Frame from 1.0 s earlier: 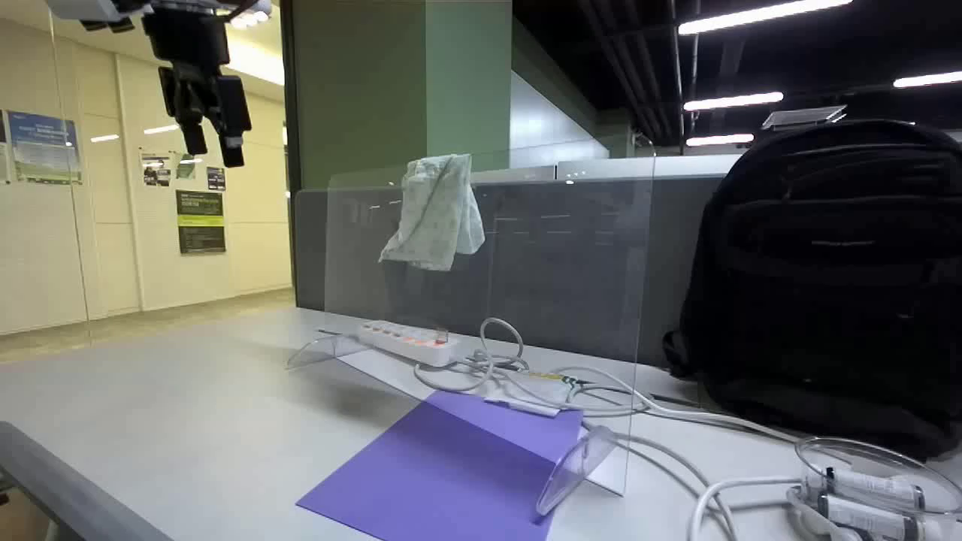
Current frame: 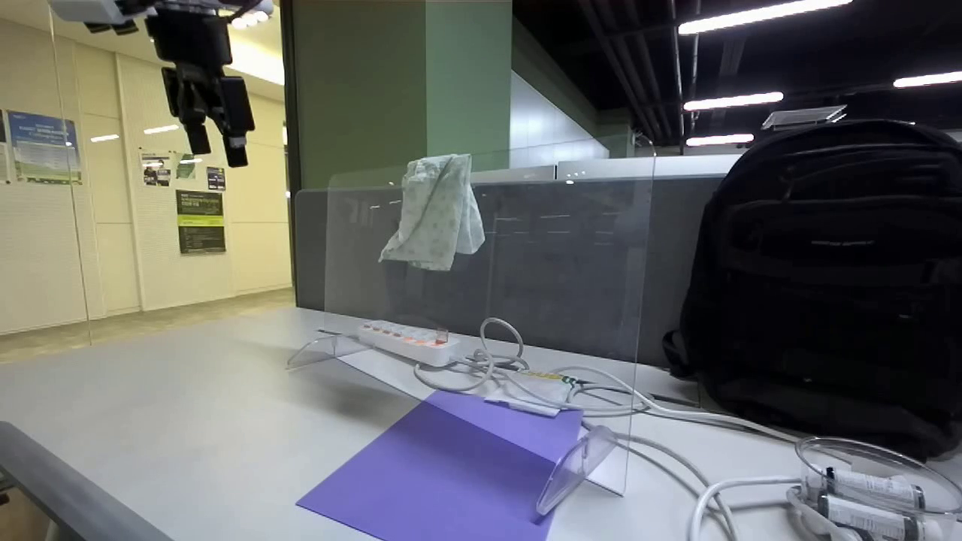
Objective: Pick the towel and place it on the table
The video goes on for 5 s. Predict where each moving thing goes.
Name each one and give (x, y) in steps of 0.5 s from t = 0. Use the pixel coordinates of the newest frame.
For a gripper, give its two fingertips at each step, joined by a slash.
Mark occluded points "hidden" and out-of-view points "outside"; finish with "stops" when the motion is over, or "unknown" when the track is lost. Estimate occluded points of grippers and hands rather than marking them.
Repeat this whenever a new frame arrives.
pale green patterned towel: (434, 213) (434, 213) (434, 213) (434, 213) (434, 213) (434, 214) (434, 214) (433, 215) (415, 219) (395, 240) (372, 296)
black robot gripper: (200, 153)/(238, 165) (273, 150)/(310, 160) (325, 149)/(361, 155) (352, 149)/(387, 153) (391, 155)/(429, 155) (403, 166)/(437, 168) (407, 179)/(428, 181) (412, 192)/(419, 193) (383, 205)/(389, 206) (354, 239)/(360, 242) (337, 272)/(348, 277)

